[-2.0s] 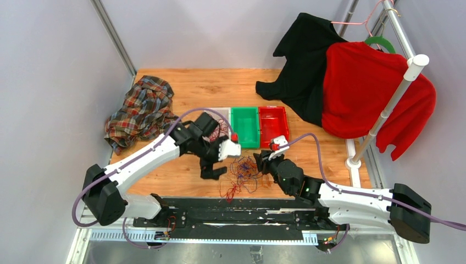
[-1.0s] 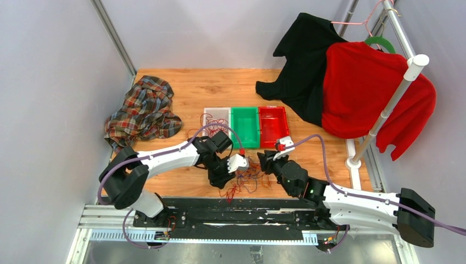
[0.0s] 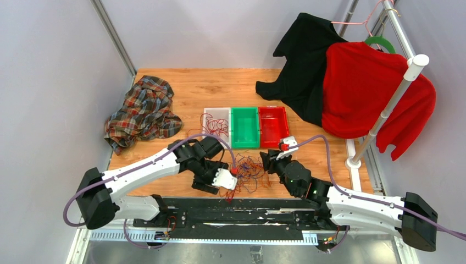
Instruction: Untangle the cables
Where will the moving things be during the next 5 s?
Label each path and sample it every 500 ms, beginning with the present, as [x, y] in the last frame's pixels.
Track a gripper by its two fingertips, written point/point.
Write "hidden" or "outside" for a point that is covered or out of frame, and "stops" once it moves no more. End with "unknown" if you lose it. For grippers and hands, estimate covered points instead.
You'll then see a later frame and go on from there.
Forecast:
red cable: [235, 184] [235, 184] [235, 183] [229, 178] [215, 162] [215, 145] [216, 135] stops
orange cable: [252, 173] [252, 173] [252, 173] [251, 174] [248, 182] stops
robot's left gripper: [214, 176]/[208, 191] [222, 180]/[211, 191] [218, 186]/[218, 186] [214, 163]/[214, 163] [203, 138]/[203, 138] [195, 116]/[195, 116] [209, 115]/[209, 115] [210, 106]/[211, 123] [223, 121]/[225, 143] [245, 151]/[245, 168] [258, 154]/[256, 166]
robot's right gripper: [261, 151]/[267, 149] [261, 151]/[267, 149] [263, 151]/[269, 150] [249, 155]/[262, 149] [217, 152]/[230, 142] [237, 160]/[250, 153] [248, 152]/[262, 147] [254, 154]/[271, 149] [255, 161]/[269, 157] [262, 163]/[270, 161] [269, 161]/[277, 160]

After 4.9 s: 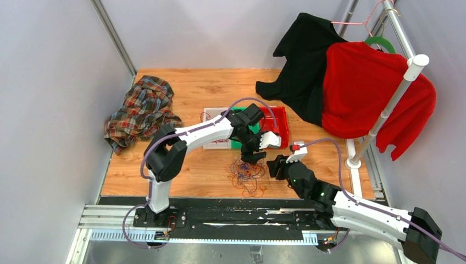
orange cable: [248, 182] [248, 180] [249, 178] [249, 166] [247, 148] [243, 119] [239, 97] [235, 74] [232, 88] [234, 78] [239, 74]
robot's left gripper: [258, 153]/[256, 165] [255, 160]/[255, 160] [250, 153]/[250, 153] [247, 146]/[247, 146] [249, 128]/[249, 128] [235, 81]/[235, 81] [226, 47]/[226, 47] outside outside [231, 19]/[231, 19] [236, 26]/[236, 26]
robot's right gripper: [268, 161]/[276, 160] [272, 162]/[281, 161] [259, 162]/[273, 157] [245, 156]/[257, 148] [233, 153]/[241, 147] [247, 171]/[252, 168] [261, 175]/[261, 174] [270, 176]/[270, 176] [268, 177]/[274, 176] [249, 159]/[264, 151] [238, 137]/[253, 127]

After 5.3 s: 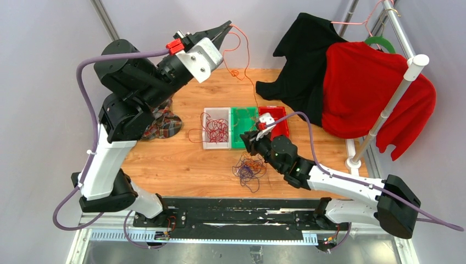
orange cable: [242, 71] [236, 57] [209, 24] [232, 61] [265, 110] [268, 116] [270, 120] [271, 123] [270, 129] [267, 135] [259, 135]
robot's left gripper: [232, 24]/[232, 24] outside outside [244, 43]/[244, 43] [254, 68]/[254, 68] [244, 74]/[244, 74] [251, 89]/[251, 89] [255, 79]/[255, 79] [249, 108]/[249, 108] [239, 107]/[247, 126] [247, 105]/[245, 131]
robot's right gripper: [240, 134]/[243, 133] [255, 151]/[255, 151] [267, 162]/[267, 162] [276, 142]/[277, 142] [289, 133]/[290, 133] [294, 134]/[294, 134] [298, 134]/[299, 134] [297, 134]/[298, 134] [298, 134]/[298, 134] [295, 131]/[296, 131] [268, 131]/[269, 131]

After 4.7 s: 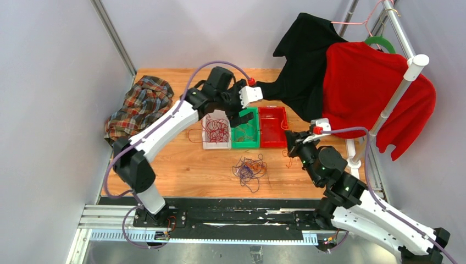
orange cable: [267, 137] [252, 134] [248, 132] stops
robot's left gripper: [244, 101]/[248, 122] [250, 126]/[242, 149] [245, 130]/[245, 130] [242, 106]/[242, 106] [242, 98]/[242, 98] [238, 90]/[238, 90] [245, 117]/[245, 117] [241, 110]/[246, 127] [235, 141]/[238, 159] [246, 160]/[244, 174] [251, 166]/[251, 166]
robot's right gripper: [285, 130]/[285, 130] [254, 136]/[254, 135] [247, 135]/[247, 135] [262, 127]/[273, 123] [270, 130]/[282, 128] [271, 132]/[282, 130] [274, 132]/[286, 131] [275, 133]/[289, 132] [271, 145]/[285, 143] [277, 158]/[287, 158] [275, 160]/[284, 160]

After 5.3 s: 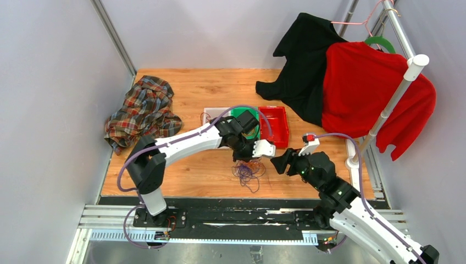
orange cable: [253, 165] [250, 162] [248, 159] [249, 150] [251, 139] [247, 120] [244, 92] [239, 53] [241, 53] [239, 57] [236, 59]
purple cable: [248, 174] [247, 171] [248, 169] [250, 165] [259, 164] [265, 175] [261, 173] [254, 164] [251, 161] [253, 163] [255, 166]
robot's left gripper: [249, 162]/[249, 162] [252, 148]/[252, 148] [250, 152]/[250, 152] [251, 148]/[251, 148] [249, 126]/[249, 126] [240, 87]/[240, 87] [240, 46]/[240, 46] [226, 3]/[226, 3] [232, 14]/[232, 14] [230, 17]/[230, 17] [229, 19]/[229, 19]
robot's right gripper: [272, 159]/[283, 157] [260, 162]/[271, 154] [252, 154]/[265, 146] [246, 155]/[257, 149] [255, 166]/[264, 164] [266, 177]/[273, 175] [271, 177]/[279, 176] [273, 179]/[278, 178] [257, 162]/[273, 155] [238, 150]/[249, 142] [250, 155]/[250, 154]

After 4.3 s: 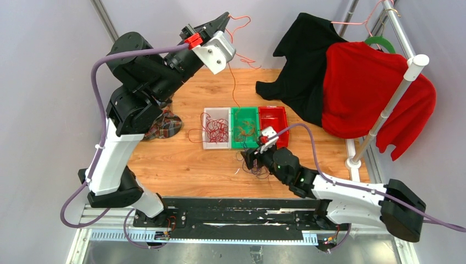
orange cable: [240, 57] [237, 59] [234, 60] [240, 73] [252, 94] [251, 110] [250, 121] [248, 128] [246, 131] stops
purple cable: [252, 163] [255, 165] [257, 168] [261, 170] [265, 172] [268, 173] stops
robot's left gripper: [230, 15]/[230, 15] [231, 20]/[231, 20] [225, 3]/[225, 3] outside [249, 36]/[249, 36] [254, 64]/[254, 64] [251, 84]/[251, 84] [248, 104]/[248, 104] [250, 119]/[250, 119] [245, 111]/[249, 131] [262, 139]/[259, 161]
robot's right gripper: [241, 152]/[256, 142] [244, 152]/[244, 152] [265, 169]/[265, 169] [276, 180]/[276, 180] [285, 171]/[285, 171] [289, 170]/[289, 170] [289, 169]/[290, 169] [289, 169]/[290, 169] [290, 169]/[290, 169] [289, 168]/[290, 168] [282, 155]/[282, 155]

